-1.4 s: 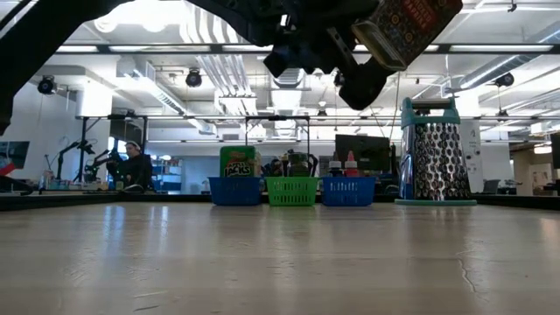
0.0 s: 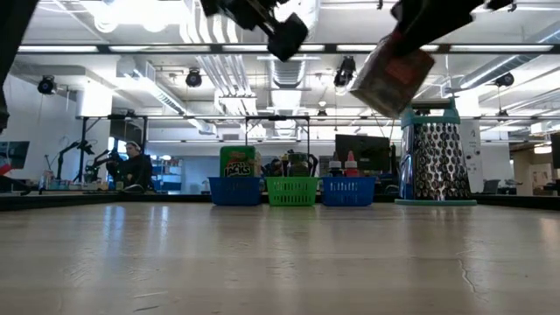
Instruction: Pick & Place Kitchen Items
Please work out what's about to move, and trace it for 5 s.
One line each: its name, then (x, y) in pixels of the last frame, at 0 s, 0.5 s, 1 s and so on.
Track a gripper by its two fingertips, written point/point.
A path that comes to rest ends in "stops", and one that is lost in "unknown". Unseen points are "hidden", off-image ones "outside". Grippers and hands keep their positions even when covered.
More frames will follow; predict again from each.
red patterned tea tin: (392, 76) (357, 94) (321, 112) (296, 129) (294, 144) (300, 153) (296, 151) (295, 162) (294, 173) (294, 181) (294, 181)
robot's left gripper: (300, 34)/outside (268, 26)/outside (241, 43)/(225, 19) (244, 30)/outside (243, 30)/(223, 1) (243, 30)/(223, 1) (243, 30)/(223, 1) (243, 30)/(223, 2) (242, 32)/(222, 5) (242, 32)/(222, 5) (229, 34)/(208, 7)
robot's right gripper: (398, 53)/(385, 57) (348, 67)/(342, 72) (319, 94)/(316, 96) (286, 115)/(287, 117) (292, 133)/(292, 133) (294, 144)/(294, 143) (291, 138)/(291, 138) (293, 164)/(293, 162) (290, 165)/(292, 163) (281, 151)/(283, 150) (298, 101)/(299, 104)

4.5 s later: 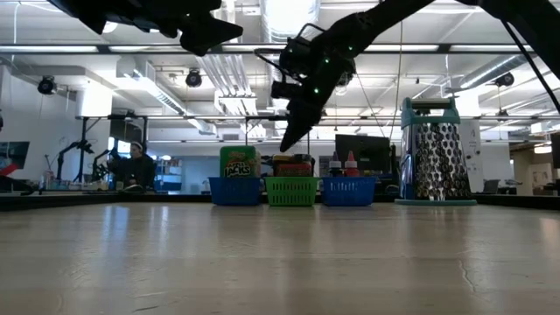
robot's left gripper: (242, 32)/(222, 5) (229, 34)/(208, 7) (195, 61)/(181, 41) (186, 96)/(178, 80) (171, 129)/(161, 119) (163, 117)/(151, 106) (155, 110)/(139, 97) (154, 115)/(138, 102) (155, 112)/(139, 98) stops
robot's right gripper: (281, 151)/(283, 150) (298, 101)/(299, 104) (337, 83)/(337, 83) (387, 94)/(387, 94) (415, 113)/(415, 113) (426, 114)/(426, 115) (431, 105)/(431, 105) (431, 115)/(431, 115) stops

